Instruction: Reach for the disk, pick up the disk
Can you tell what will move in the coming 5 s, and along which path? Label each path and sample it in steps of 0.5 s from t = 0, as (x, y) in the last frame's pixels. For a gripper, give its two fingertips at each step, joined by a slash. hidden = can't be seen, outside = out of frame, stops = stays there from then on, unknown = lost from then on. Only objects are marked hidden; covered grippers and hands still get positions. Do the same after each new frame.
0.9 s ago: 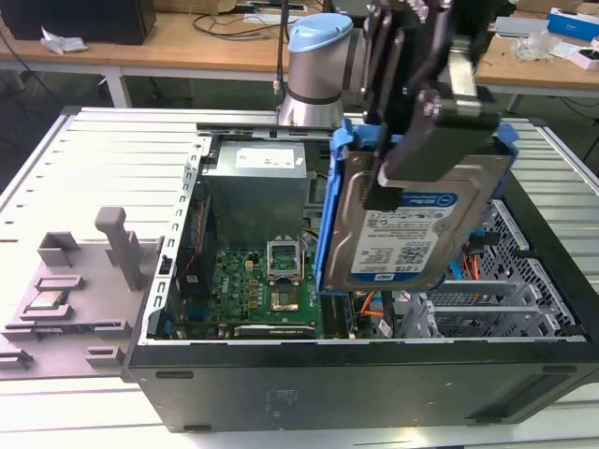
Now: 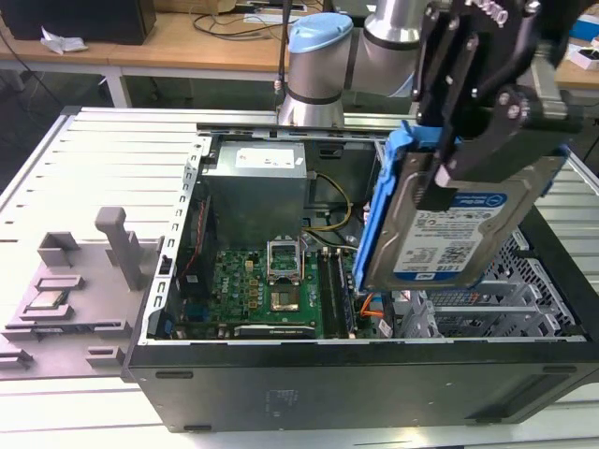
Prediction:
hard disk in blue caddy: (451, 212) (470, 212) (492, 213) (515, 213) (528, 214) (541, 214) (546, 218) (550, 223) (551, 226) stops
black robot gripper: (434, 205)/(430, 187) (455, 206)/(450, 188) (478, 206)/(472, 188) (504, 206)/(496, 188) (519, 206)/(511, 188) (534, 207)/(526, 189) (539, 212)/(531, 194) (541, 218)/(533, 200) (543, 221)/(534, 203) (544, 223)/(535, 205) (541, 225)/(533, 208)

